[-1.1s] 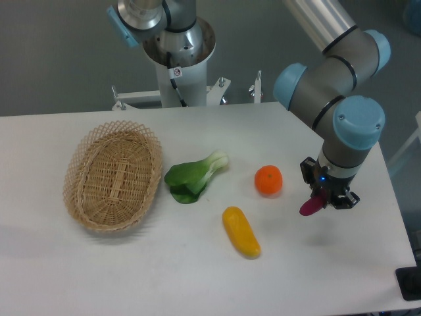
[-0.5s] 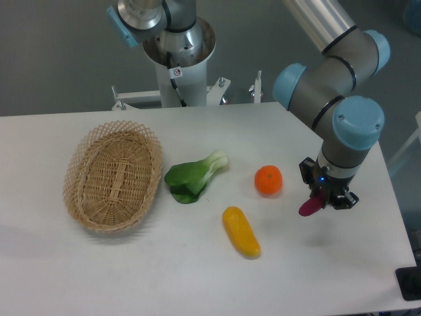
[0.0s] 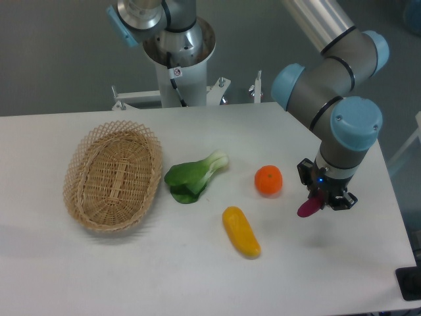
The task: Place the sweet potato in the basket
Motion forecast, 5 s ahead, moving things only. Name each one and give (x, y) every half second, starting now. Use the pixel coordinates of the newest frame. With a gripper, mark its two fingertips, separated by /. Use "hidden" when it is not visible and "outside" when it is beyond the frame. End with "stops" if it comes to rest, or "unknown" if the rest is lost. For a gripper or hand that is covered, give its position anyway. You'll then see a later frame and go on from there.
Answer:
purple sweet potato: (317, 202) (309, 203) (285, 213) (241, 209) (194, 197) (152, 180) (130, 171) (121, 171) (120, 174) stops
gripper: (323, 205)/(314, 197) (317, 204)/(308, 197) (290, 215)/(281, 208) (252, 212)/(244, 205) (198, 201)/(191, 193) (153, 184)/(149, 175) (130, 174)/(125, 164) (125, 176)/(119, 163) (127, 184)/(113, 155) (163, 190)/(144, 162) (238, 185)/(217, 157)

